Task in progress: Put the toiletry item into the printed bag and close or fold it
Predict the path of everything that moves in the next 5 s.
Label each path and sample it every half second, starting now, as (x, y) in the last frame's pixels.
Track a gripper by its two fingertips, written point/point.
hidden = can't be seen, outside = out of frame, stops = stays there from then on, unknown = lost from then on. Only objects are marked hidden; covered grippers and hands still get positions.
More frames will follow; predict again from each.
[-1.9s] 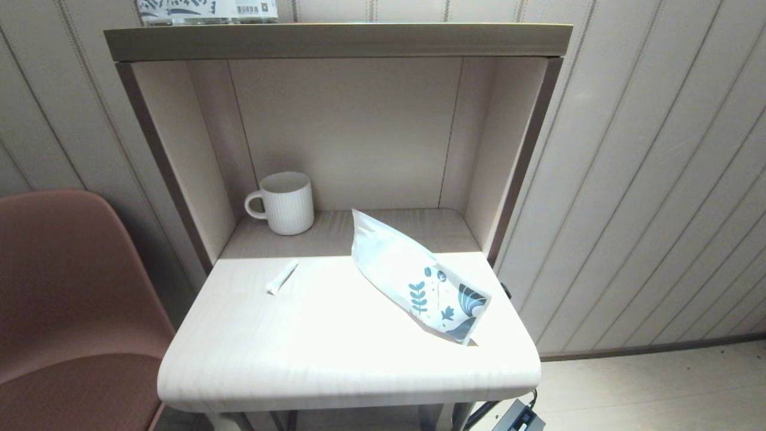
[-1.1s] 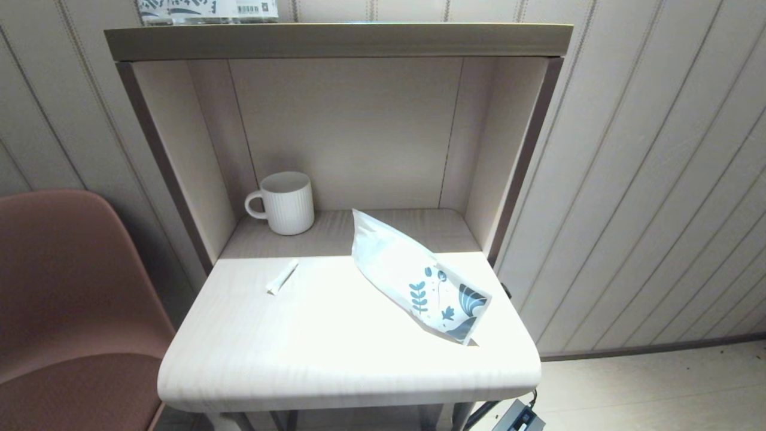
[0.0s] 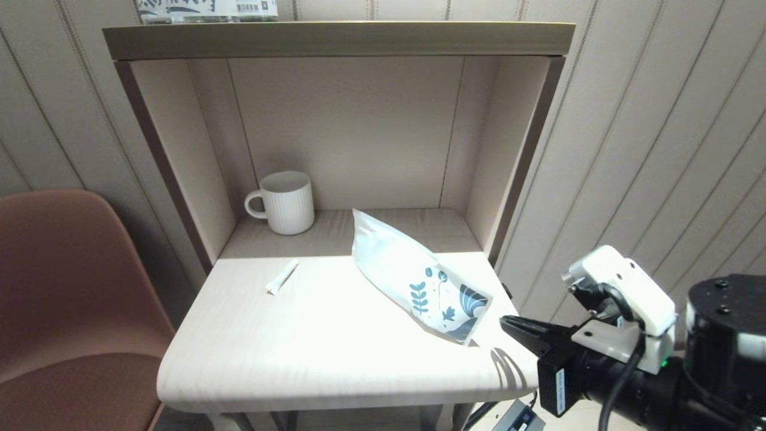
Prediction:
white leaf-print zip bag: (416, 279) (416, 279) (416, 279) (415, 277) (412, 276) (410, 274) (412, 275) (415, 281) (443, 308) (472, 335) (479, 364)
robot's right gripper: (502, 325)/(503, 324) (490, 347)/(500, 339) (446, 351)/(485, 322) (413, 324)/(462, 296) (409, 314)/(460, 287) (412, 314)/(466, 285) (424, 307)/(451, 293) (433, 305)/(435, 304) (463, 279)/(465, 278) (521, 304)/(523, 302) (549, 407)/(549, 403)

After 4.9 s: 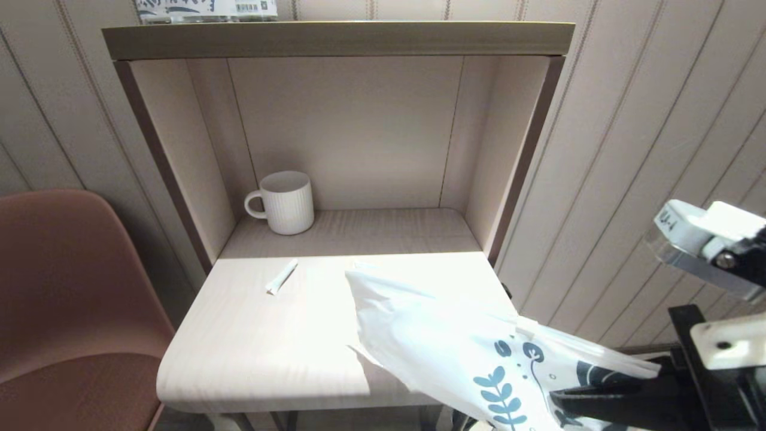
white leaf-print zip bag: (488, 362) (419, 379) (350, 371) (294, 332) (292, 325) (290, 318) (293, 311) (298, 307) (316, 309) (317, 311) (311, 314)
robot's left gripper: outside (10, 356)/(9, 359) (173, 214)/(171, 215) (228, 210)/(228, 211) (254, 207)/(250, 222) (279, 206)/(268, 253) (312, 230)/(306, 286) (320, 243)/(316, 304) (320, 242)/(314, 308) stops
robot's right gripper: (549, 401)/(550, 397) outside (399, 371)/(400, 367) (346, 346)/(348, 342) (338, 342)/(339, 339) (337, 326)/(338, 323) (344, 321)/(345, 318) (345, 317)/(346, 314) (367, 315)/(368, 312) (368, 324)/(368, 321) (359, 322)/(359, 319)

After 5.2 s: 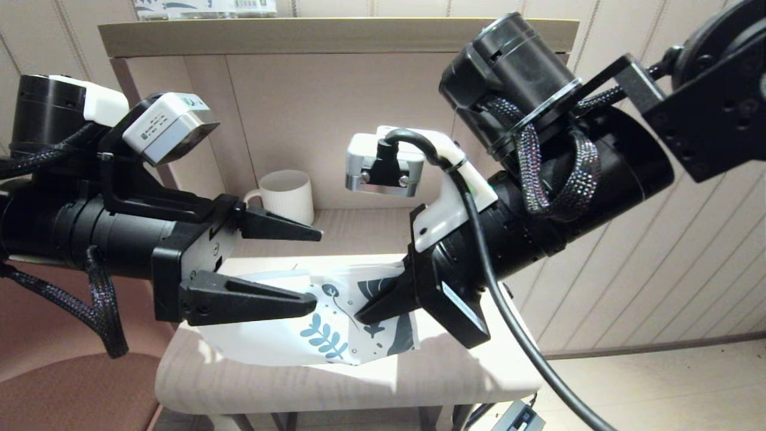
white leaf-print zip bag: (309, 315) (304, 313) (298, 310) (293, 312) (291, 317) (290, 316) (290, 316) (290, 315) (292, 315) (294, 315) (306, 310)
robot's left gripper: (321, 241)/(316, 312) (321, 251)/(315, 326) (321, 265)/(318, 304) (322, 285)/(321, 288) (322, 285)/(321, 301) (322, 269)/(319, 320) (321, 262)/(318, 320) (321, 285)/(321, 288) (314, 283)/(314, 286) (294, 288)/(294, 290) (290, 290)/(290, 293)
robot's right gripper: (357, 323)/(358, 320) (354, 322)/(355, 319) (350, 317)/(351, 314) (346, 321)/(347, 317) (342, 323)/(343, 320) (342, 324)/(342, 321) (341, 325)/(341, 321) (340, 323)/(340, 319) (340, 324)/(340, 321) (345, 320)/(345, 317) (362, 303)/(362, 300)

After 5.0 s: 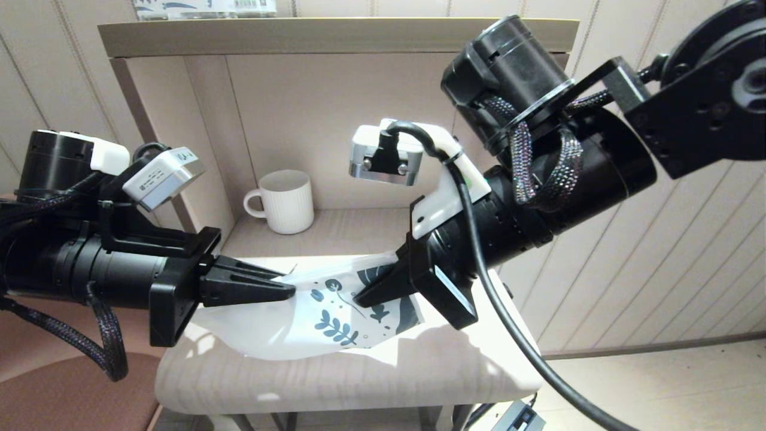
white leaf-print zip bag: (306, 310) (326, 302) (339, 295) (346, 291) (350, 289) (356, 290) (358, 289) (355, 289) (351, 289) (342, 278) (339, 258)
robot's left gripper: (290, 290)/(290, 293) (290, 293)/(290, 295) (286, 295)/(286, 298) (282, 307)/(282, 310) (272, 308)/(272, 311) (260, 319)/(260, 321) (258, 315)/(258, 317) (259, 301)/(258, 321) (246, 291)/(244, 330) (239, 284)/(230, 326) (243, 263)/(234, 300)
robot's right gripper: (362, 303)/(362, 300) (372, 287)/(373, 284) (379, 277)/(380, 274) (381, 271)/(381, 268) (382, 271)/(383, 268) (382, 271)/(382, 268) (382, 273)/(383, 270) (381, 274)/(381, 271) (385, 275)/(385, 272) (382, 276)/(383, 273) (382, 239)/(383, 237)

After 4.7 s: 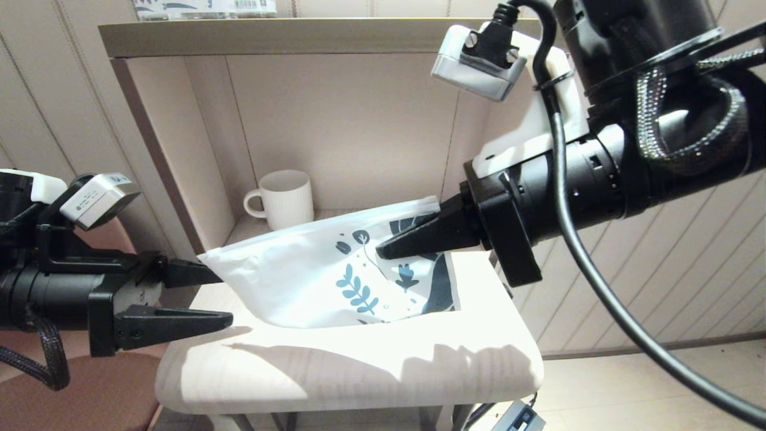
white leaf-print zip bag: (336, 267) (341, 254) (336, 243) (328, 250) (324, 259) (317, 274) (318, 276) (324, 271) (334, 264) (365, 235) (397, 213)
robot's left gripper: (238, 279)/(230, 322) (250, 256)/(241, 292) (260, 263)/(253, 294) (258, 275)/(258, 276) (261, 279)/(261, 280) (284, 310)/(284, 311) (286, 306)/(285, 307) (285, 299)/(278, 332) (249, 294)/(241, 343) (241, 306)/(244, 355) (254, 297)/(256, 315)
robot's right gripper: (379, 255)/(380, 253) (383, 242)/(384, 240) (382, 229)/(383, 227) (382, 240)/(383, 238) (377, 258)/(378, 255) (346, 261)/(347, 259) (351, 260)/(352, 258) (360, 258)/(361, 256) (378, 255)/(379, 252) (420, 217)/(421, 216) (446, 200)/(447, 198)

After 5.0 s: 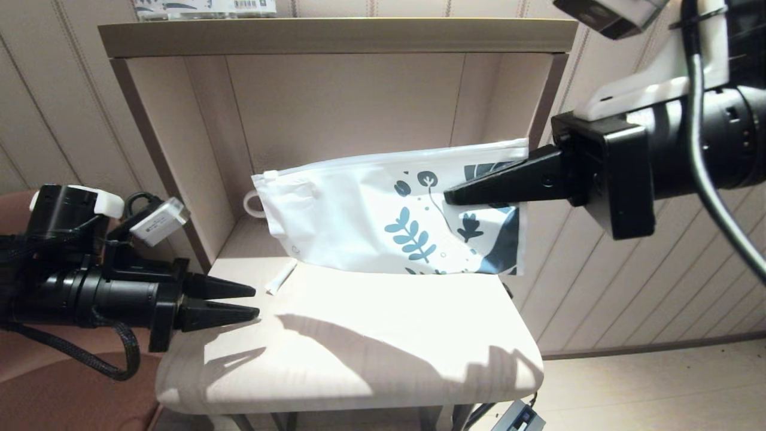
white leaf-print zip bag: (397, 213) (400, 212) (403, 210) (403, 218) (398, 242) (393, 267) (380, 273) (368, 275) (358, 276) (350, 280) (349, 278)
small white toiletry tube: (283, 277) (283, 277) (283, 277) (281, 269) (277, 246) (272, 223) (284, 204) (296, 188) (307, 170) (318, 180) (324, 220)
robot's left gripper: (254, 297)/(256, 315) (272, 283)/(276, 289) (279, 273)/(301, 292) (282, 283)/(297, 297) (286, 282)/(287, 283) (272, 227)/(273, 228) (272, 193)/(273, 193) (300, 196)/(300, 196) (307, 174)/(307, 174) (320, 190)/(320, 191) (325, 224)/(326, 225)
robot's right gripper: (446, 200)/(447, 198) (455, 193)/(456, 191) (457, 194)/(458, 192) (457, 196)/(458, 194) (455, 219)/(455, 217) (435, 264)/(436, 262) (411, 284)/(411, 282) (399, 280)/(400, 278) (393, 279)/(393, 277) stops

